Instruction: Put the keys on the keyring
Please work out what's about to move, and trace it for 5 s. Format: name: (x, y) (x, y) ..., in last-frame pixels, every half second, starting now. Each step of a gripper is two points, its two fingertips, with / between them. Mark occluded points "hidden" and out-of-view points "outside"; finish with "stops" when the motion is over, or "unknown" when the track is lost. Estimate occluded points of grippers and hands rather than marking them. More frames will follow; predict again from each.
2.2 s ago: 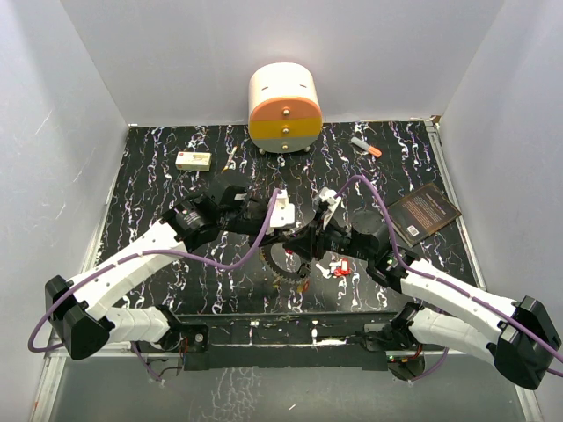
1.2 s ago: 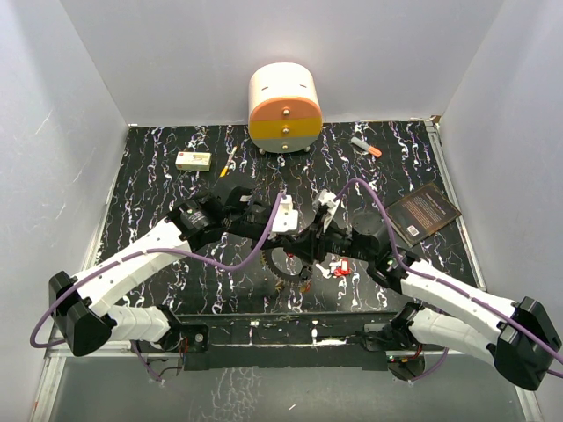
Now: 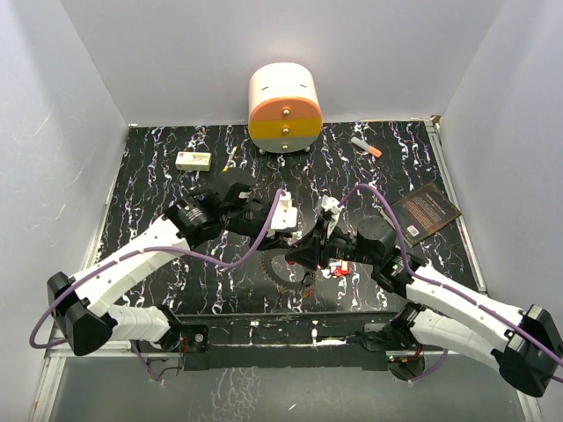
robot's right gripper: (285, 254)/(287, 248) (284, 256)/(286, 250) (284, 256)/(286, 250) (284, 256)/(286, 251) (285, 254)/(288, 248) (285, 253)/(288, 247) (285, 253)/(287, 248) (284, 254)/(287, 248) (285, 254)/(287, 248) (284, 253)/(288, 245) (291, 254)/(301, 237)

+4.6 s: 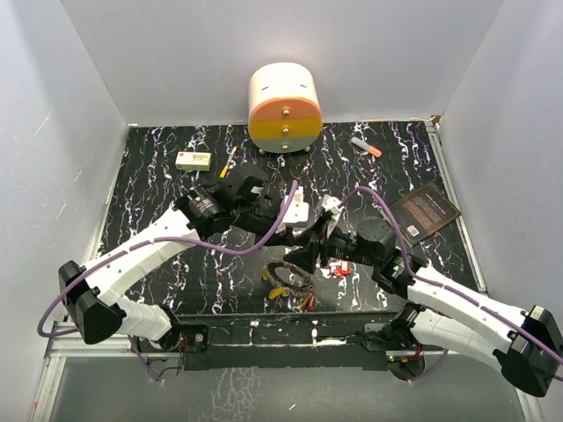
robot's left gripper: (295, 244)/(294, 245) (290, 240)/(290, 242) (250, 210)/(263, 234) (240, 213)/(256, 236) stops
robot's right gripper: (283, 256)/(290, 241) (295, 253)/(304, 240) (295, 272)/(303, 267) (291, 291)/(298, 287) (293, 295)/(300, 291) (296, 299)/(304, 295) (297, 297)/(306, 293) (303, 293)/(310, 290) stops

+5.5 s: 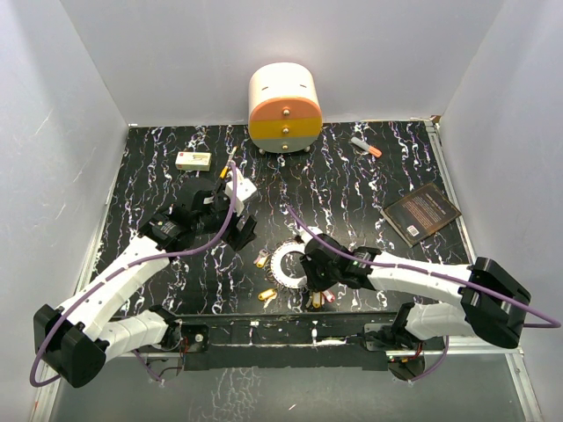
metal key ring disc with tagged keys: (293, 265) (292, 261) (292, 257) (291, 254) (290, 260) (288, 265) (286, 271) (283, 277) stops
robot's left gripper: (239, 214)/(256, 235) (240, 214)/(257, 235) (240, 214)/(257, 235) (241, 214)/(257, 235) (255, 220)/(268, 246) (283, 237)/(286, 266) (292, 243)/(289, 272) (294, 258)/(289, 285) (268, 238)/(272, 265) (260, 235)/(268, 263) (258, 237)/(266, 265)
robot's right gripper: (308, 285)/(312, 282) (306, 290)/(312, 285) (306, 285)/(310, 283) (308, 269)/(310, 268) (299, 272)/(301, 270) (290, 276)/(291, 275) (286, 276)/(287, 274) (285, 269)/(286, 268) (296, 284)/(301, 279) (289, 299)/(297, 295) (292, 302)/(301, 299)

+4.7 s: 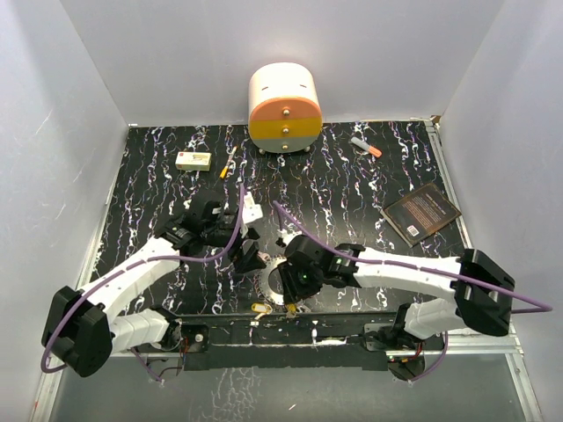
metal key ring disc with tagged keys: (282, 280) (282, 280) (282, 280) (292, 266) (296, 266) stops
robot's left gripper: (259, 237)/(266, 265) (258, 236)/(266, 265) (257, 236)/(265, 264) (255, 234)/(265, 262) (239, 222)/(255, 244) (197, 207)/(225, 218) (192, 212)/(221, 222) (193, 215)/(222, 225) (195, 215)/(223, 225) (201, 218)/(228, 229) (228, 213)/(246, 231)
robot's right gripper: (285, 301)/(293, 297) (293, 302)/(301, 299) (297, 304)/(299, 304) (314, 274)/(320, 272) (295, 264)/(303, 260) (271, 275)/(277, 271) (269, 283)/(275, 280) (275, 287)/(282, 284) (272, 287)/(280, 284) (275, 280)/(276, 279) (281, 274)/(287, 272)

